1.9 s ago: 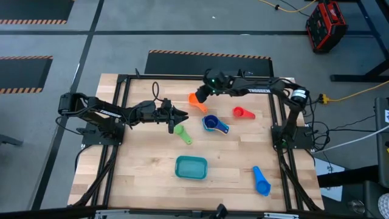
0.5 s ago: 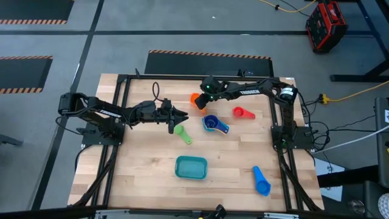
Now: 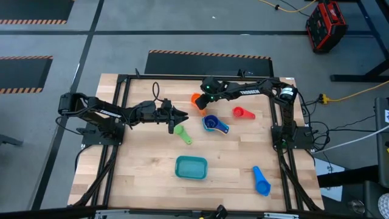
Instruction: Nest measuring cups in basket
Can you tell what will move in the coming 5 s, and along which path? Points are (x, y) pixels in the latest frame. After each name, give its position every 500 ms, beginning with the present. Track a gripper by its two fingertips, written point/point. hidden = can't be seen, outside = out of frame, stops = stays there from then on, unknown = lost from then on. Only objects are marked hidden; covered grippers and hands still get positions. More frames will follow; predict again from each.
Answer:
orange measuring cup: (198, 103) (200, 103) (201, 99) (221, 93) (224, 104) (221, 115) (217, 120) stops
robot's right gripper: (200, 99)/(202, 97) (201, 98)/(201, 98) (201, 93)/(201, 93) (219, 87)/(220, 87) (225, 101)/(225, 101) (216, 110)/(216, 110) (212, 115)/(213, 115) (212, 115)/(213, 114) (212, 116)/(213, 114) (213, 116)/(214, 114) (215, 114)/(216, 112)

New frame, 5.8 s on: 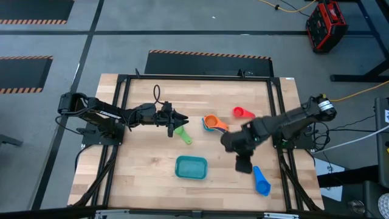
bright blue measuring cup: (262, 182) (262, 182) (262, 182) (262, 182) (262, 182) (262, 182) (253, 174) (231, 155) (210, 136) (203, 113) (196, 89)
robot's left gripper: (188, 118)/(189, 121) (188, 118)/(189, 121) (188, 118)/(189, 122) (188, 118)/(189, 122) (188, 118)/(189, 122) (188, 118)/(189, 122) (188, 118)/(189, 122) (188, 118)/(189, 122) (189, 117)/(189, 121) (188, 111)/(189, 115) (183, 100)/(186, 104)
robot's right gripper: (240, 165)/(240, 163) (264, 184)/(264, 181) (268, 184)/(269, 182) (267, 183)/(268, 181) (267, 183)/(268, 181) (265, 183)/(266, 181) (264, 183)/(265, 182) (242, 170)/(242, 170) (216, 139)/(216, 138) (202, 98)/(202, 98) (199, 91)/(200, 91)

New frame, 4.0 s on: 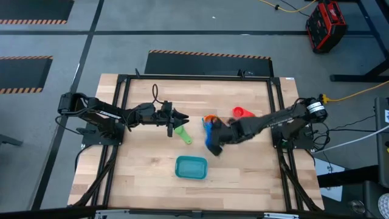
bright blue measuring cup: (210, 136) (203, 113) (196, 89) (193, 87) (190, 83) (190, 82) (189, 81) (189, 81) (186, 85) (189, 106) (183, 104)
robot's left gripper: (189, 117)/(189, 121) (188, 111)/(189, 115) (183, 100)/(186, 104) (184, 97)/(187, 101) (181, 89)/(185, 93) (179, 84)/(183, 87) (180, 83)/(184, 87) (178, 81)/(182, 84) (178, 81)/(180, 82) (180, 82)/(180, 82) (181, 87)/(182, 88)
robot's right gripper: (216, 139)/(216, 138) (202, 98)/(202, 98) (199, 91)/(200, 91) (196, 89)/(197, 88) (194, 85)/(194, 85) (193, 86)/(193, 85) (192, 86)/(192, 85) (190, 87)/(191, 86) (188, 89)/(189, 88) (186, 91)/(187, 90) (187, 96)/(188, 95)

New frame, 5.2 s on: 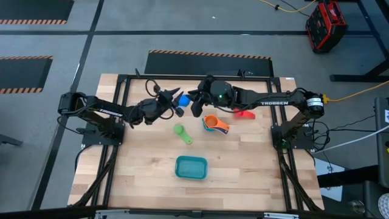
bright blue measuring cup: (181, 102) (181, 102) (181, 102) (181, 102) (181, 102) (181, 102) (181, 102) (182, 102) (193, 96) (199, 95) (197, 101)
robot's left gripper: (181, 88)/(183, 91) (179, 95)/(183, 100) (169, 100)/(171, 105) (168, 101)/(170, 107) (168, 103)/(170, 108) (169, 103)/(170, 108) (169, 103)/(170, 107) (171, 105)/(173, 109) (185, 103)/(186, 107) (194, 101)/(193, 105) (194, 108)/(192, 113)
robot's right gripper: (186, 96)/(188, 93) (189, 102)/(193, 96) (190, 102)/(193, 97) (190, 103)/(194, 98) (191, 103)/(194, 98) (191, 103)/(194, 98) (191, 103)/(194, 98) (196, 105)/(199, 99) (220, 98)/(224, 92) (221, 95)/(224, 88) (211, 98)/(213, 90)

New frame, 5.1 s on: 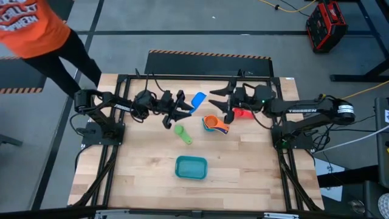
bright blue measuring cup: (197, 102) (197, 103) (197, 103) (197, 102) (197, 102) (197, 102) (198, 102) (206, 98) (212, 96) (214, 105) (214, 119)
robot's left gripper: (194, 109)/(192, 114) (194, 111)/(192, 116) (194, 111)/(192, 116) (194, 110)/(192, 115) (194, 109)/(193, 114) (194, 109)/(193, 114) (195, 108)/(193, 113) (197, 110)/(195, 116) (197, 116)/(195, 121) stops
robot's right gripper: (209, 100)/(210, 92) (206, 102)/(206, 94) (203, 102)/(203, 94) (202, 99)/(202, 95) (202, 98)/(202, 96) (203, 97)/(203, 97) (203, 97)/(203, 97) (210, 91)/(210, 91) (219, 87)/(219, 87) (214, 101)/(214, 101) (214, 114)/(214, 114)

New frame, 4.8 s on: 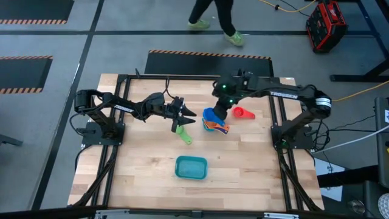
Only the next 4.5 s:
robot's right gripper: (213, 111)/(213, 111) (215, 118)/(216, 118) (216, 118)/(216, 118) (216, 116)/(217, 116) (216, 117)/(217, 115) (216, 117)/(217, 115) (227, 103)/(228, 101) (238, 102)/(239, 100) (241, 107)/(242, 105) (239, 110)/(239, 108)

